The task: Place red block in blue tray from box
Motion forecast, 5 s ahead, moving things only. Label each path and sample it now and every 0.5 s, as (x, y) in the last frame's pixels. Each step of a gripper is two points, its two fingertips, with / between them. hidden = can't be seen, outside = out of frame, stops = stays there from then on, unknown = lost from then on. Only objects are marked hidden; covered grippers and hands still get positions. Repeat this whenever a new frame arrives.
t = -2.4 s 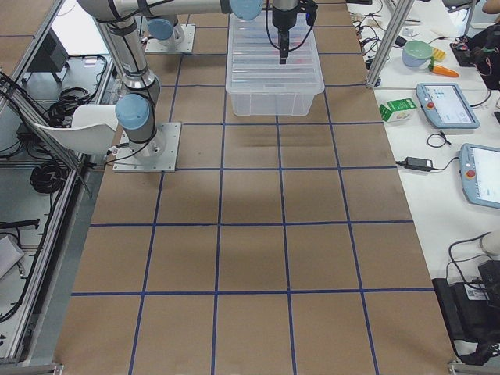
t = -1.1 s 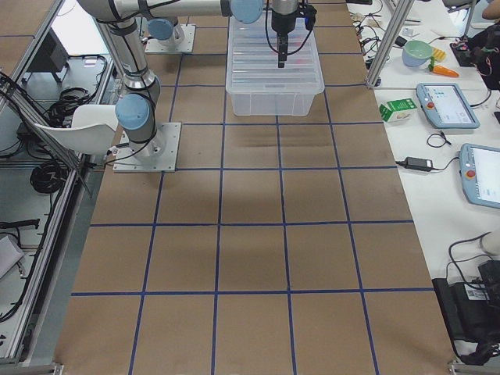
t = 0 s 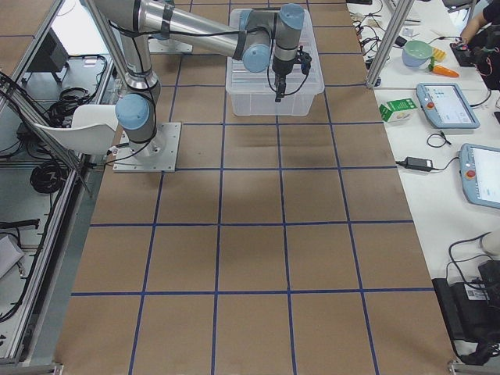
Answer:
clear plastic box lid: (273, 49) (274, 51) (274, 54) (274, 63) (274, 71) (274, 78) (273, 83) (274, 86) stops
robot's left gripper: outside outside outside outside outside outside outside/(255, 2) (260, 11)/(260, 18) (265, 24)/(265, 31) (269, 36)/(268, 43) (272, 43)/(271, 50)
robot's right gripper: (277, 85)/(278, 101) (277, 89)/(278, 105) (278, 94)/(280, 110) (279, 104)/(282, 120) (279, 117)/(283, 135) (279, 127)/(283, 145) (278, 132)/(281, 151) (277, 136)/(280, 155) (278, 136)/(280, 156) (279, 109)/(281, 129) (274, 77)/(275, 94)

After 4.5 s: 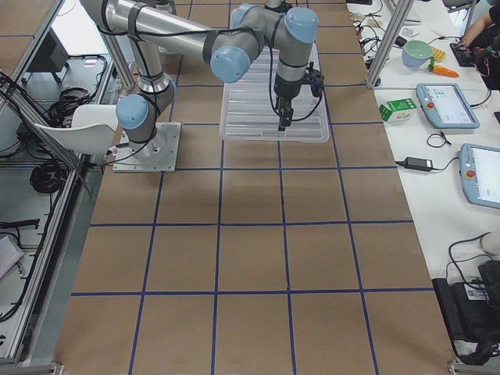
robot's left gripper: (269, 36)/(268, 42) (272, 43)/(271, 50) (272, 47)/(271, 53) (274, 46)/(274, 50) (279, 27)/(279, 30) outside outside outside (270, 12)/(270, 15) (270, 21)/(270, 24) (270, 21)/(270, 25)
robot's right gripper: (279, 110)/(282, 130) (274, 77)/(275, 95) (280, 56)/(280, 71) (282, 55)/(282, 69) (282, 55)/(282, 69) (282, 55)/(282, 69) (282, 55)/(282, 69) (284, 59)/(284, 74) (282, 88)/(285, 105) (269, 124)/(271, 145) (261, 144)/(263, 164)

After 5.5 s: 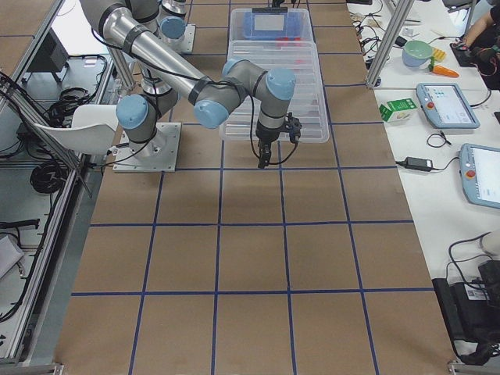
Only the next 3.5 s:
clear plastic box lid: (274, 88) (274, 80) (274, 72) (274, 63) (274, 54) (273, 49) stops
robot's left gripper: (271, 16)/(271, 24) outside/(275, 8) outside outside outside stops
robot's right gripper: (261, 147)/(261, 167) (262, 140)/(261, 159) (265, 127)/(264, 144) (268, 112)/(266, 128) (269, 98)/(267, 113) (270, 94)/(268, 109) (274, 80)/(274, 95) (264, 51)/(262, 67)

